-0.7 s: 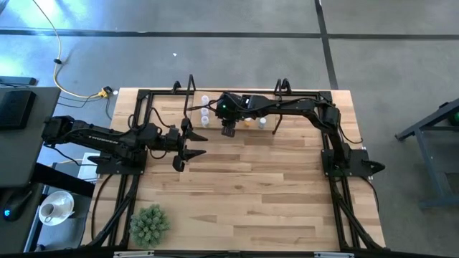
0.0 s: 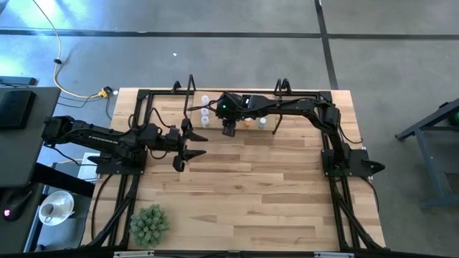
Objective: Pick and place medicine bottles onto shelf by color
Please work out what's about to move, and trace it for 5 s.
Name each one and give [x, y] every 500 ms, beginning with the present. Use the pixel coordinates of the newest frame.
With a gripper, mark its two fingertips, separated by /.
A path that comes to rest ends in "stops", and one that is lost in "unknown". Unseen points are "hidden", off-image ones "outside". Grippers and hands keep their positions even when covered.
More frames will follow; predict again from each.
robot's left gripper: [208, 141]/[207, 151] [208, 141]/[207, 151] [208, 141]/[207, 151] [201, 138]/[199, 148] [189, 150]/[185, 161] [186, 152]/[184, 162] [178, 154]/[175, 165] [180, 156]/[178, 166] [180, 145]/[180, 155] stops
robot's right gripper: [223, 122]/[225, 115] [222, 119]/[223, 112] [227, 125]/[229, 118] [238, 140]/[238, 132] [262, 147]/[262, 139] [282, 161]/[280, 152] [296, 161]/[294, 153] [290, 165]/[288, 157] stops

